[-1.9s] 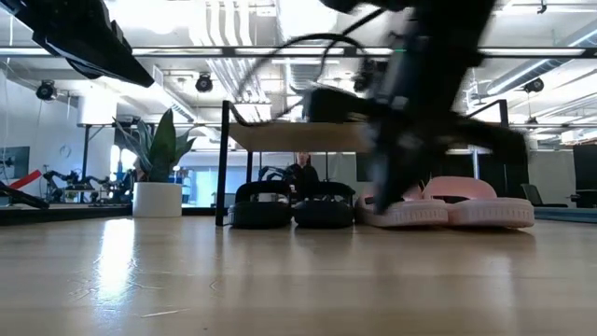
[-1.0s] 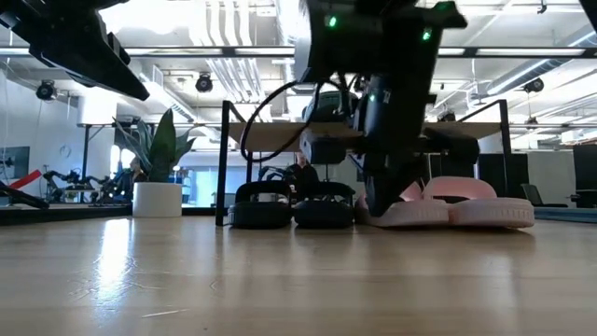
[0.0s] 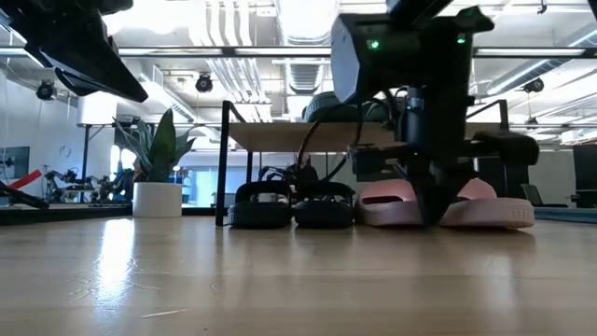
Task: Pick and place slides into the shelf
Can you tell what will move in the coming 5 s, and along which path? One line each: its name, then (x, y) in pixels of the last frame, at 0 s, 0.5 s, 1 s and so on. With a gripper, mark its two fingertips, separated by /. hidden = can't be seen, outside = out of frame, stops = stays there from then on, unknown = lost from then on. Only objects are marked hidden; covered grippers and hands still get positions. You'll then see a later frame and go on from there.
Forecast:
pink slide: (476, 203) (476, 203) (476, 203) (472, 203) (457, 203) stops
robot's left gripper: (142, 91)/(142, 91) (141, 92)/(141, 92) (141, 92)/(141, 92) (141, 93)/(141, 93) (140, 93)/(140, 93) (140, 93)/(140, 93) (183, 37)/(183, 37) (236, 8)/(236, 8) (354, 88)/(354, 88) (401, 173)/(401, 173) (391, 187)/(391, 187)
robot's right gripper: (428, 224)/(428, 224) (409, 219)/(409, 219) (468, 184)/(468, 184) (528, 219)/(528, 219) (488, 217)/(488, 217) (480, 211)/(481, 211) (482, 82)/(482, 82) (524, 135)/(524, 135) (537, 168)/(537, 168) (511, 151)/(511, 151) (508, 149)/(508, 149)

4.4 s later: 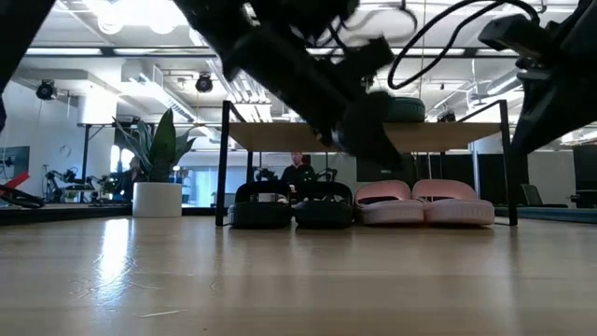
black slide: (260, 204) (259, 204) (259, 204) (259, 204) (259, 204) (259, 204) (267, 204) (270, 205) stops
black slide: (324, 205) (324, 205) (324, 205) (324, 205) (324, 205) (324, 205) (330, 205) (333, 205) stops
green slide: hidden hidden hidden hidden (333, 118) (333, 118) (341, 112) (343, 109) stops
green slide: (393, 110) (385, 118) (385, 118) (385, 118) (385, 117) (385, 117) (400, 112) (404, 109) (409, 107) stops
robot's left gripper: (402, 162)/(402, 162) (393, 174)/(393, 174) (390, 161)/(390, 161) (289, 21)/(289, 21) (292, 108)/(292, 108) (280, 149)/(280, 149) (289, 149)/(289, 149) (270, 156)/(270, 156) (260, 119)/(260, 119) (203, 144)/(203, 144) (213, 189)/(213, 189)
robot's right gripper: (515, 154)/(516, 154) (508, 149)/(508, 149) (509, 150)/(509, 150) (488, 123)/(488, 123) (478, 126)/(478, 126) (482, 129)/(482, 129) (483, 129)/(483, 129) (493, 134)/(493, 134) (502, 138)/(502, 138) (503, 141)/(503, 141) (510, 144)/(510, 144)

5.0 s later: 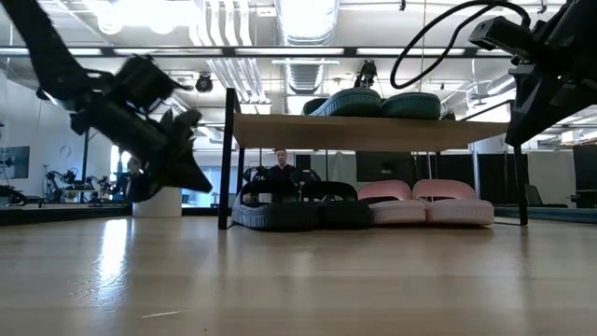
green slide: (344, 105) (349, 105) (352, 105) (354, 105) (356, 105) hidden hidden (356, 105) stops
green slide: (409, 106) (416, 106) (419, 107) stops
wooden shelf with black frame: (373, 154) (380, 154) (383, 154) (386, 154) stops
robot's left gripper: (211, 186)/(211, 186) (242, 205)/(242, 205) (237, 198)/(237, 198) (221, 189)/(221, 189) (219, 203)/(219, 203) (226, 197)/(226, 197) stops
robot's right gripper: (510, 144)/(510, 144) (513, 145)/(513, 145) (521, 149)/(521, 149) (414, 192)/(414, 192) (299, 203)/(299, 203) (273, 211)/(273, 211) (272, 211)/(272, 211) (338, 196)/(338, 196) (468, 232)/(468, 232) (493, 228)/(493, 228) (488, 223)/(488, 223)

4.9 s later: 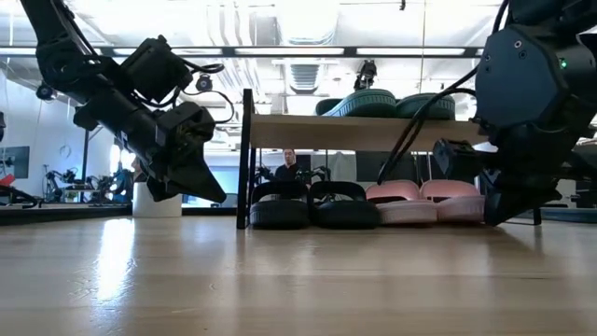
robot's left gripper: (225, 198)/(225, 198) (246, 97)/(246, 97) outside (165, 3)/(165, 3) (128, 3)/(128, 3) (139, 63)/(139, 63) (136, 49)/(136, 49) (138, 52)/(138, 52) (144, 57)/(144, 57) (148, 59)/(148, 59) (148, 60)/(148, 60)
robot's right gripper: (488, 223)/(488, 223) (474, 164)/(474, 164) outside outside (419, 18)/(419, 18) (451, 66)/(451, 66) (471, 15)/(471, 15) (465, 22)/(465, 22) (457, 40)/(457, 40) (486, 28)/(486, 28) (495, 36)/(495, 36)

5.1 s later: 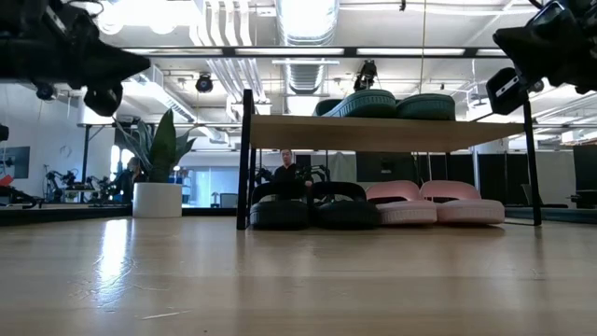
robot's left gripper: (147, 67)/(147, 67) (145, 69)/(145, 69) (146, 70)/(146, 70) (146, 71)/(146, 71) (146, 71)/(146, 71) (146, 67)/(146, 67) (146, 67)/(146, 67) (146, 54)/(146, 54) (154, 33)/(154, 33) (227, 23)/(227, 23) (287, 12)/(287, 12)
robot's right gripper: (495, 36)/(495, 36) (508, 38)/(508, 39) (500, 52)/(500, 52) (491, 57)/(491, 57) (491, 56)/(491, 56) (491, 54)/(491, 55) (491, 55)/(491, 55) (491, 55)/(491, 55) (485, 23)/(485, 23) (463, 7)/(463, 7) (391, 17)/(391, 17)

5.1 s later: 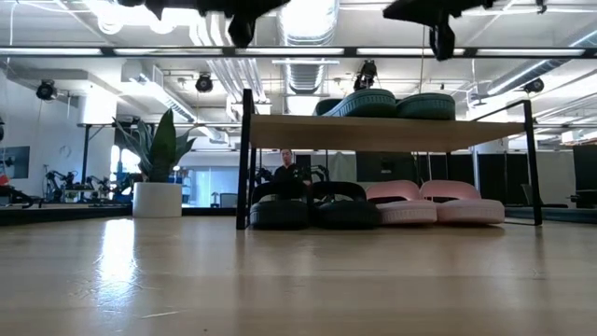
robot's left gripper: outside (320, 30)/(320, 30) (351, 45)/(351, 45) (355, 70)/(355, 70) (358, 92)/(358, 92) (354, 85)/(354, 85) (355, 64)/(355, 64) (303, 98)/(303, 98) (266, 83)/(266, 83) (228, 100)/(228, 100) (250, 125)/(250, 125)
robot's right gripper: (384, 17)/(384, 17) (421, 76)/(421, 76) (433, 112)/(433, 112) (426, 107)/(426, 107) (425, 107)/(425, 107) (426, 108)/(426, 108) (443, 92)/(443, 92) (462, 112)/(462, 112) (522, 108)/(522, 108) (556, 119)/(556, 119) (554, 126)/(554, 126)

